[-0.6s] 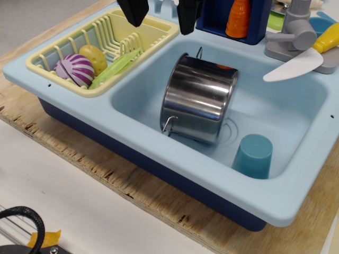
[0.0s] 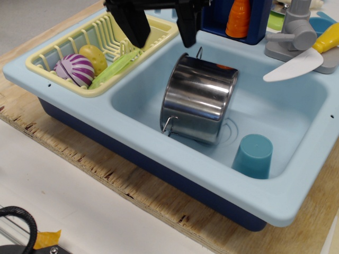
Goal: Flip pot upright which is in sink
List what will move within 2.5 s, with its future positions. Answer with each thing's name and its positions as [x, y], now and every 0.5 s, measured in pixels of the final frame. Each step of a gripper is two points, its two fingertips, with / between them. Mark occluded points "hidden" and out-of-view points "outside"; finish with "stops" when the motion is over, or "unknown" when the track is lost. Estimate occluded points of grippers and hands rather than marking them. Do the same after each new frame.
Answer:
stainless steel pot: [199, 99] [199, 99] [199, 99] [199, 97] [200, 94] [200, 91]
black robot gripper: [141, 48]/[189, 47] [147, 63]/[191, 52] [157, 81]/[198, 62] [176, 88]/[209, 74] [201, 89]/[223, 86] [221, 89]/[235, 96]

